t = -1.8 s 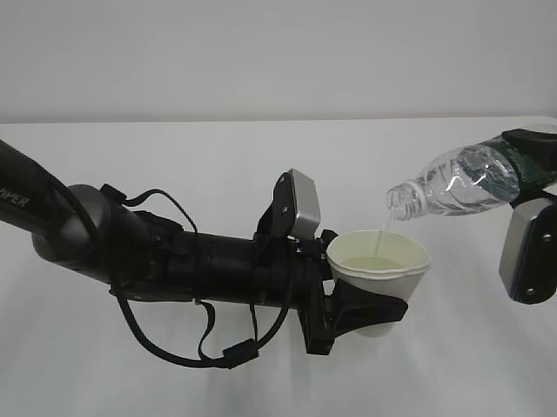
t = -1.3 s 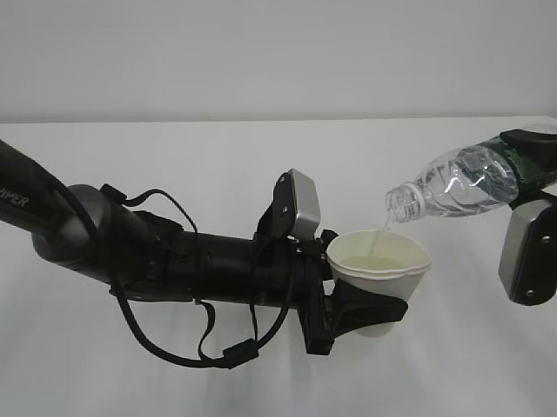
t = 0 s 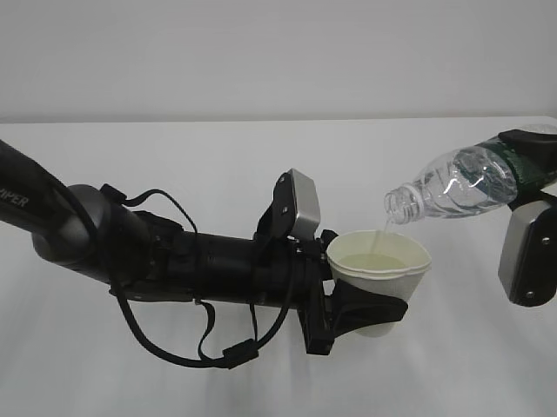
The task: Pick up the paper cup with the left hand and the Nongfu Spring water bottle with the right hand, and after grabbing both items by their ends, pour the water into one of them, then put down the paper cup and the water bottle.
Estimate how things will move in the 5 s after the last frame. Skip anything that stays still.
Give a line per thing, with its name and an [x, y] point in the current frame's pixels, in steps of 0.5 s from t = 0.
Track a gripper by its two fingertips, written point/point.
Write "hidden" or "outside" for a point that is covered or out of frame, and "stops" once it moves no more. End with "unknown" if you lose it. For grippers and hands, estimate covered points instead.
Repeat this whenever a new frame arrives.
white paper cup: [378, 280] [378, 280] [378, 280] [378, 280] [379, 281] [379, 281] [378, 275] [375, 268] [372, 263] [371, 262] [370, 254]
clear water bottle with green label: [485, 175] [485, 175] [485, 175] [485, 175] [485, 175] [485, 174] [485, 173] [493, 146] [503, 114] [515, 96] [524, 84]
robot's left gripper: [387, 268]/[401, 299] [387, 268]/[401, 299] [387, 268]/[401, 299] [387, 269]/[401, 300] [389, 269]/[402, 300] [389, 269]/[402, 300] [389, 267]/[402, 298] [382, 256]/[398, 285] [380, 252]/[396, 279] [380, 251]/[396, 280] [377, 242]/[394, 270]
robot's right gripper: [501, 177]/[508, 139] [501, 176]/[508, 139] [501, 176]/[508, 138] [501, 176]/[508, 138] [501, 176]/[508, 138] [500, 176]/[508, 138] [499, 176]/[511, 138] [497, 173]/[515, 134] [498, 138]/[530, 101] [496, 134]/[533, 101] [497, 122]/[538, 95]

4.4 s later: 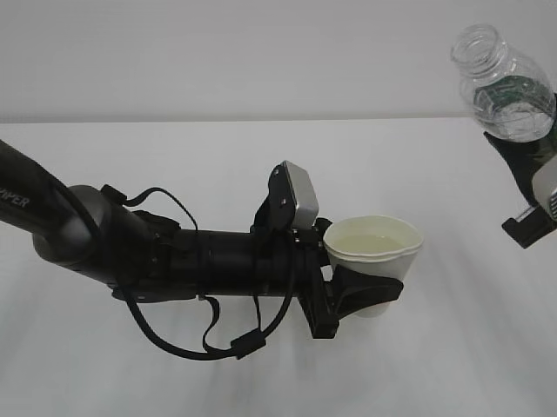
white paper cup: [372, 263] [371, 257] [369, 249] [366, 245] [360, 241] [351, 234] [338, 225] [330, 220] stops
clear water bottle with green label: [513, 99] [523, 84] [508, 110] [493, 134] [489, 143] [476, 148] [450, 148] [432, 154] [421, 159] [413, 163] [409, 166]
robot's left gripper: [380, 251]/[396, 280] [378, 245]/[395, 273] [375, 237]/[393, 265] [375, 235]/[392, 264] [374, 234]/[391, 262] [359, 224]/[376, 251] [341, 217]/[358, 242] [335, 213]/[352, 237] stops
robot's right gripper: [496, 136]/[533, 102] [497, 122]/[538, 95] [479, 140]/[516, 120] [463, 170]/[498, 152] [468, 168]/[503, 154] [448, 181]/[479, 171] [425, 184]/[452, 177] [410, 184]/[436, 179] [400, 184]/[424, 179] [392, 189]/[415, 184] [391, 190]/[415, 185]

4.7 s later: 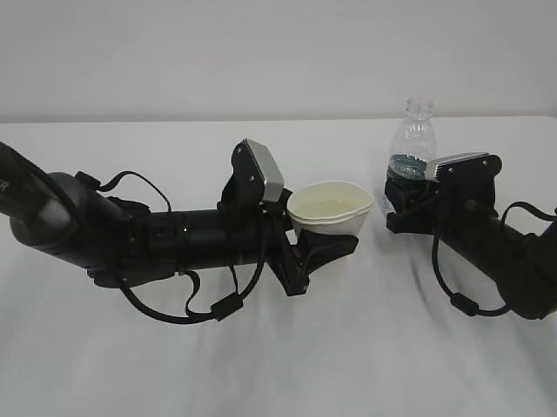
white paper cup: [330, 221] [331, 223] [332, 224] [331, 223] [327, 217] [324, 211] [278, 193] [213, 170] [165, 166] [131, 175] [119, 170]
robot's left gripper: [334, 214]/[351, 237] [335, 215]/[352, 239] [336, 217]/[352, 240] [336, 217]/[352, 241] [334, 216]/[351, 239] [327, 205]/[345, 226] [286, 188]/[303, 205] [223, 169]/[241, 182] [170, 164]/[190, 173] [129, 178]/[153, 184] [117, 175]/[143, 179]
robot's right gripper: [392, 190]/[415, 184] [388, 191]/[413, 185] [381, 192]/[413, 185] [380, 201]/[415, 193] [391, 203]/[429, 195] [418, 202]/[460, 195] [430, 200]/[472, 194] stops

